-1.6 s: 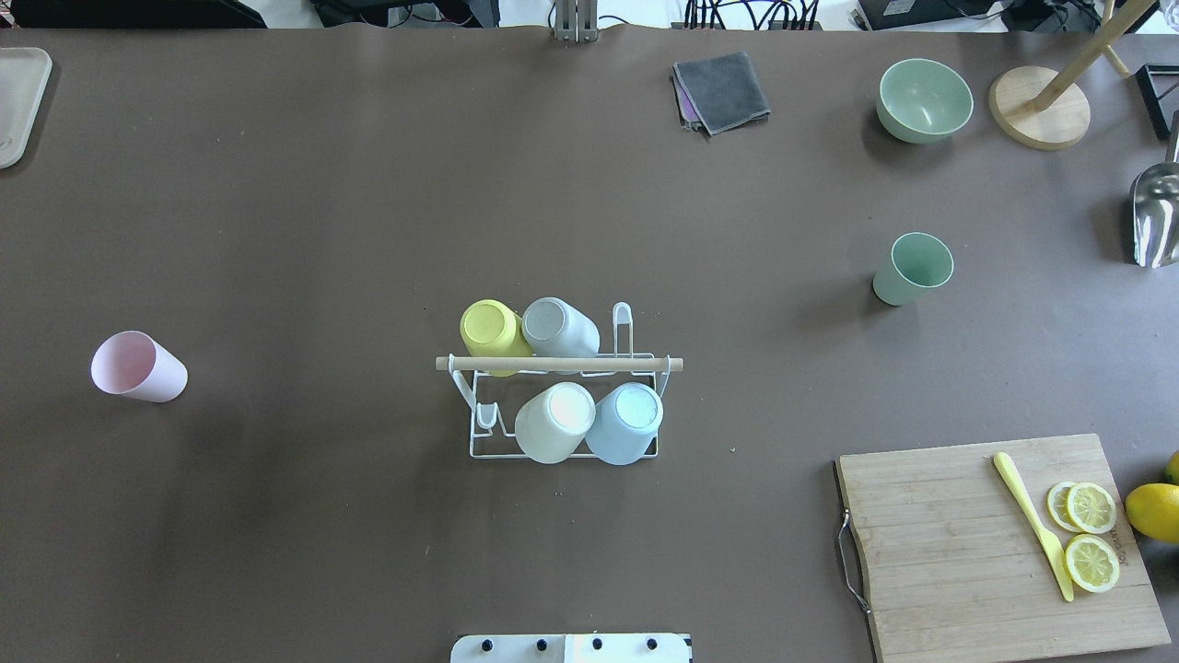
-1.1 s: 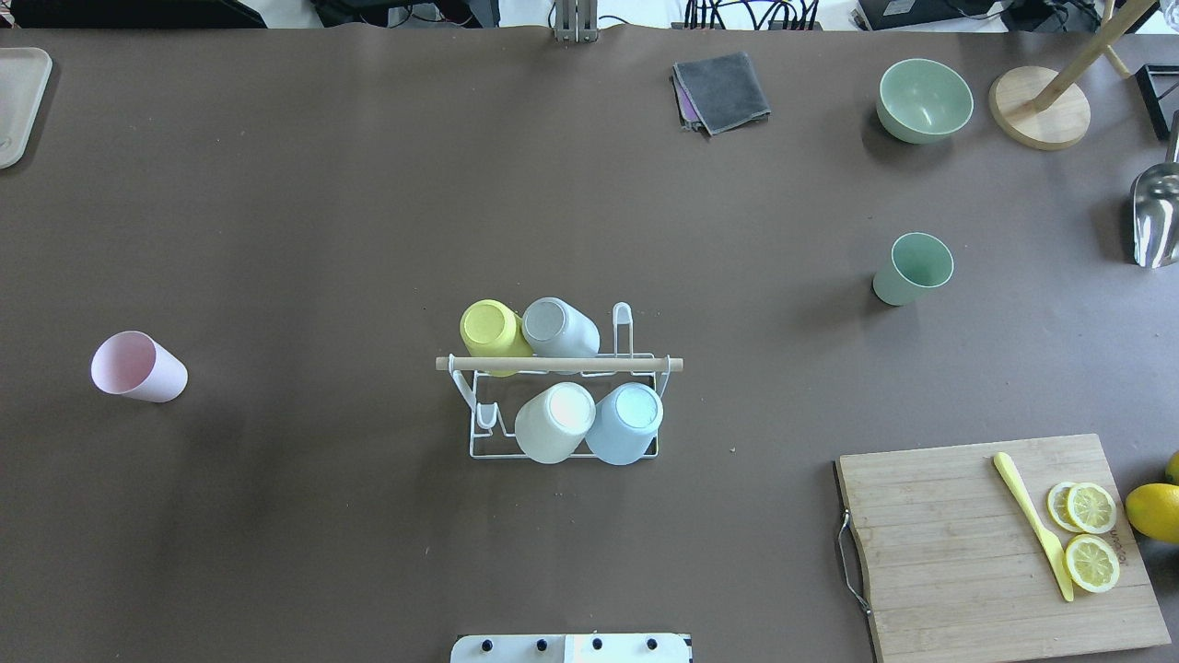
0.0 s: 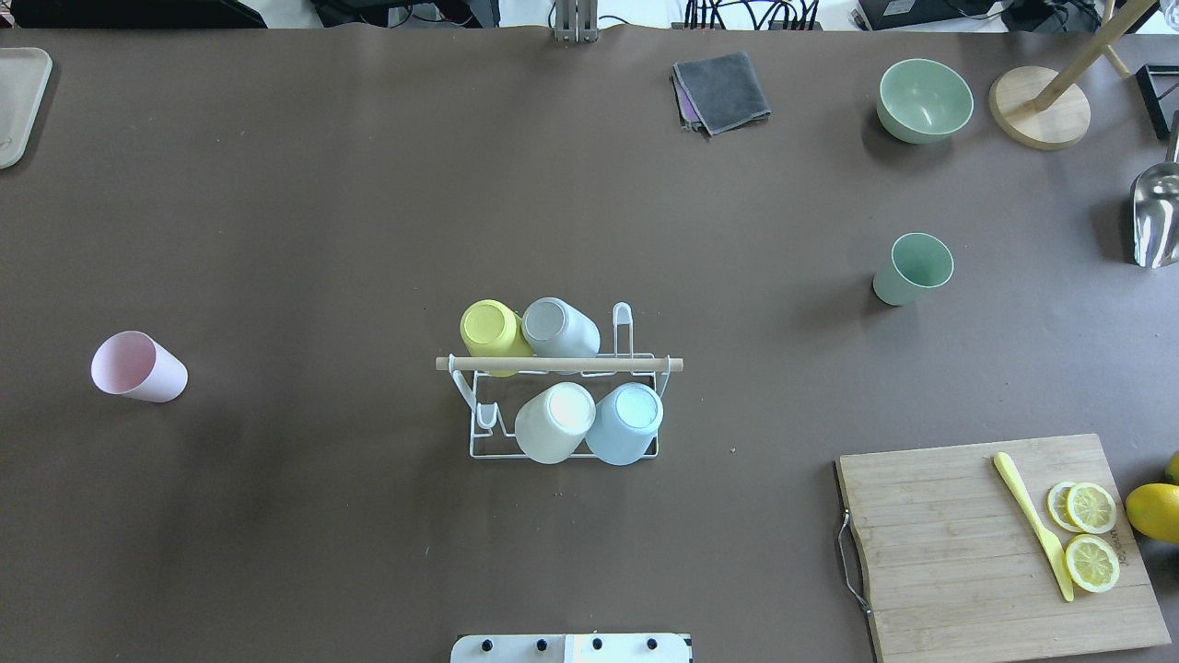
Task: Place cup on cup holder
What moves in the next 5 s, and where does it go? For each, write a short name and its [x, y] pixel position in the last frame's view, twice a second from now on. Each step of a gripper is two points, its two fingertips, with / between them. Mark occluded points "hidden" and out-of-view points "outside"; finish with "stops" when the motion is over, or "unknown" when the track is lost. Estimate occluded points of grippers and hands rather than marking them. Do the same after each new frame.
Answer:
robot's left gripper: outside outside outside outside outside outside outside [11, 193]/[82, 219] [96, 227]/[161, 255] [130, 269]/[190, 298] [136, 298]/[194, 327]
robot's right gripper: outside outside outside outside outside [1075, 273]/[1133, 232] [979, 260]/[1030, 216] [891, 238]/[938, 196] [845, 242]/[893, 201] [844, 276]/[885, 230] [871, 278]/[896, 227]

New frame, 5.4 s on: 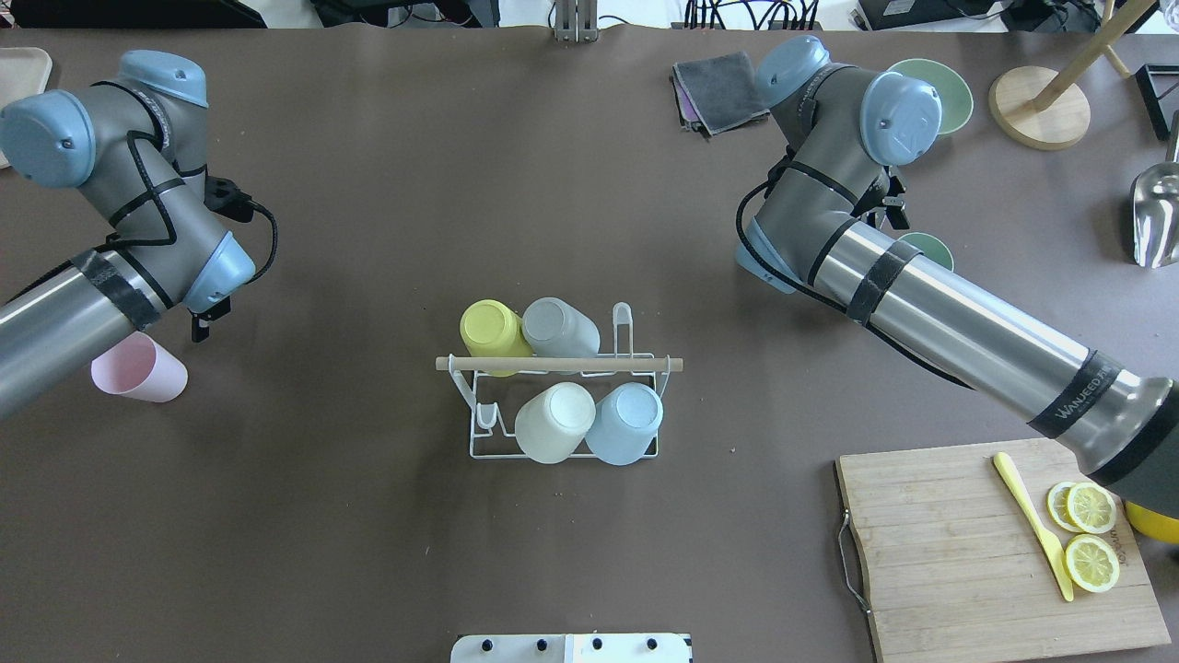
pink cup: [140, 368] [140, 368] [140, 368] [140, 368] [140, 368] [140, 368] [140, 368] [137, 368] [132, 361] [122, 308] [114, 265]
mint green cup: [914, 269] [914, 269] [914, 269] [914, 269] [914, 269] [914, 269] [921, 271] [927, 272] [933, 268] [957, 244] [978, 221]
robot's left gripper: [137, 314]/[196, 340] [127, 332]/[188, 355] [121, 341]/[183, 363] [122, 350]/[184, 370] [128, 359]/[189, 378] [130, 366]/[192, 386] [128, 369]/[190, 389] [132, 374]/[184, 390] [126, 371]/[172, 386] [120, 338]/[162, 363] [113, 247]/[150, 279]
robot's right gripper: [878, 282]/[899, 232] [879, 292]/[897, 242] [877, 303]/[894, 253] [885, 306]/[898, 253] [889, 311]/[899, 257] [898, 309]/[904, 255] [910, 312]/[914, 257] [917, 315]/[921, 259] [925, 310]/[927, 263] [941, 294]/[942, 253] [972, 260]/[971, 218]

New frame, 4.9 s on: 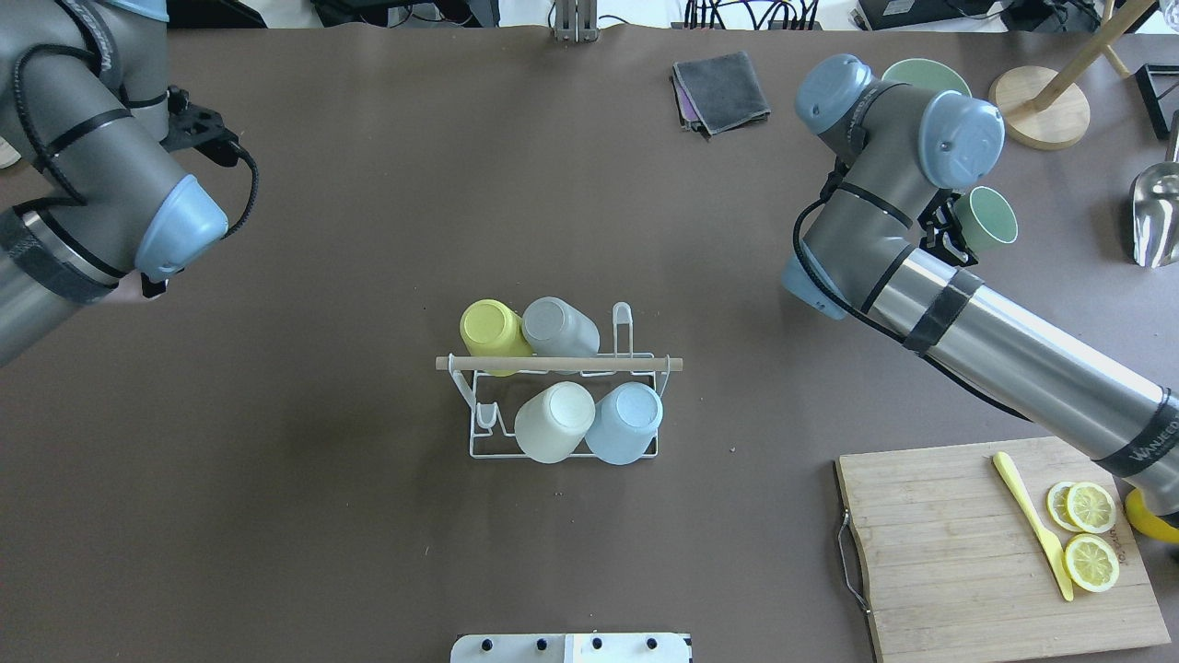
pink cup: [114, 265] hidden [149, 195] [186, 195] [208, 209] [239, 229] [277, 252] [314, 276] [352, 301] [411, 371] [460, 431]
mint green cup: [976, 225] [982, 208] hidden [934, 208] [877, 204] [821, 197] [765, 189] [710, 181] [647, 237] [630, 247] [614, 249]
robot's left gripper: [114, 265]/[152, 296] [131, 205]/[163, 242] [164, 175]/[195, 217] [206, 170]/[234, 214] [228, 175]/[254, 219] [245, 201]/[261, 244] [262, 219]/[266, 271] [337, 233]/[345, 291] [376, 249]/[392, 312] [426, 334]/[453, 399] [475, 390]/[508, 453]
robot's right gripper: [967, 264]/[965, 223] [966, 246]/[968, 202] [944, 240]/[946, 195] [913, 246]/[915, 201] [847, 244]/[856, 202] [791, 210]/[808, 172] [752, 158]/[777, 125] [665, 180]/[697, 157] [598, 240]/[635, 219] [588, 248]/[626, 218] [561, 266]/[598, 230]

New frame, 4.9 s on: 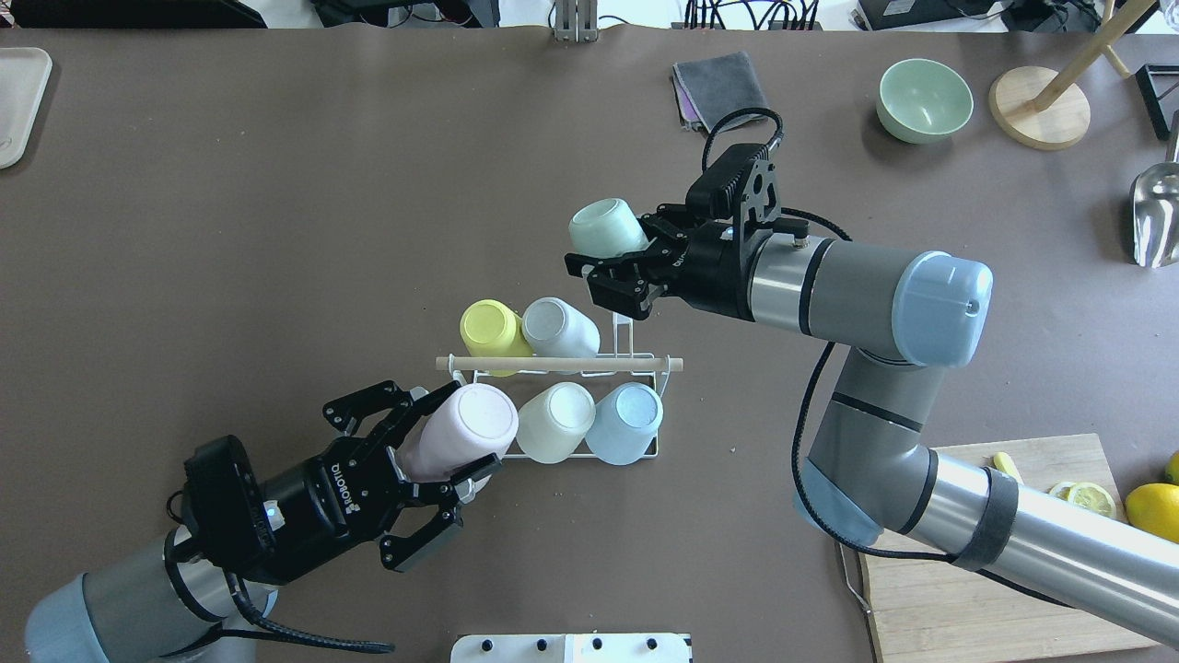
pink cup: [459, 435] [465, 417] [469, 400] [470, 388] [472, 380] [473, 379] [476, 380] [474, 384] [470, 397] [474, 420] [476, 425]
mint green cup: [615, 247] [610, 257] [608, 265] [610, 274] [610, 284] [613, 281] [615, 276] [615, 279] [617, 293] [623, 322] [625, 330]
robot's left gripper: [466, 388]/[498, 453] [484, 382]/[518, 443] [473, 358]/[508, 416] [475, 347]/[510, 402] [477, 340]/[513, 394] [478, 340]/[513, 393] [481, 342]/[516, 394] [482, 346]/[515, 397] [468, 353]/[500, 402] [455, 345]/[500, 415] [450, 283]/[500, 357]
robot's right gripper: [568, 257]/[605, 222] [552, 292]/[586, 249] [564, 284]/[596, 240] [567, 290]/[599, 247] [566, 306]/[597, 262] [569, 301]/[601, 258] [574, 292]/[605, 249] [576, 296]/[607, 254] [572, 304]/[604, 262] [567, 317]/[610, 260] [563, 317]/[608, 262]

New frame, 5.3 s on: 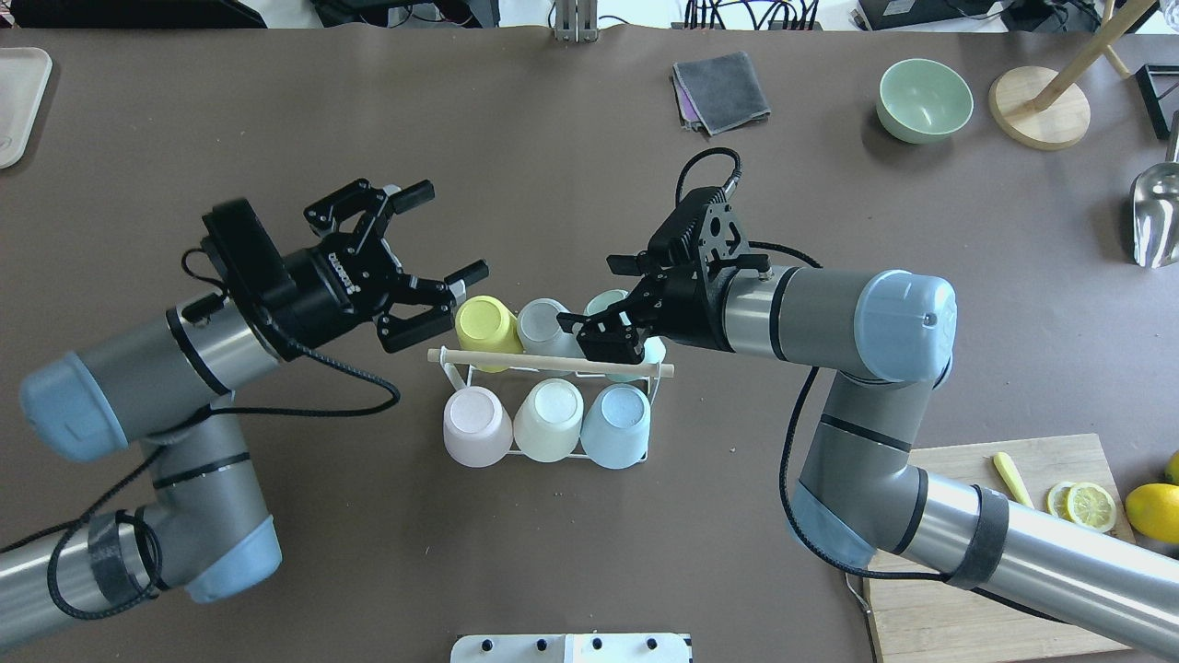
robot's left gripper: [438, 186]/[489, 259] [385, 72]/[440, 126] [241, 40]/[298, 84] [112, 118]/[176, 154] outside outside outside outside stops
robot's right gripper: [559, 318]/[605, 264] [589, 326]/[645, 271] [696, 293]/[758, 248] [866, 248]/[935, 222] [1080, 222]/[1163, 221] outside outside outside outside stops

